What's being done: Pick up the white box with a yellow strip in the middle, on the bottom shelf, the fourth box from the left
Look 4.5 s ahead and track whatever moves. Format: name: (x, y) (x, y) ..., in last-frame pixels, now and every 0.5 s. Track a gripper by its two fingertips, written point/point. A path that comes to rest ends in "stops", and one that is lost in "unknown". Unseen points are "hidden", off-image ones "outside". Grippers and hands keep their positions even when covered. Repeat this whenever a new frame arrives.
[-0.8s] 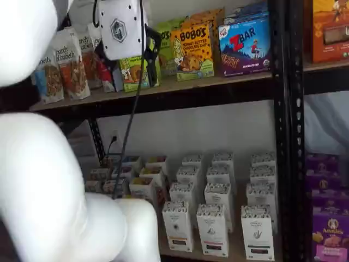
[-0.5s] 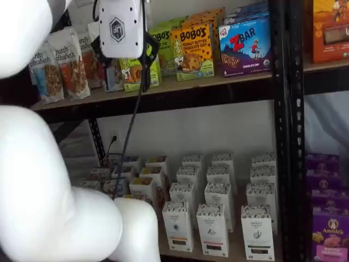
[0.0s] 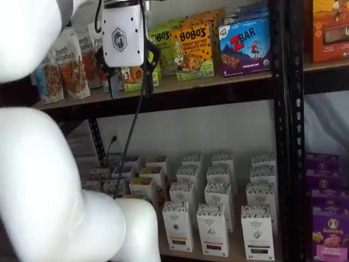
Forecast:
gripper: (116, 90)/(147, 91) (122, 109)/(152, 109) (124, 130)/(152, 128) (120, 136)/(146, 136) (122, 147)/(146, 146) (120, 160)/(142, 161) (126, 168)/(147, 168) (133, 180)/(154, 179) (140, 193)/(160, 193) (143, 205)/(162, 205)

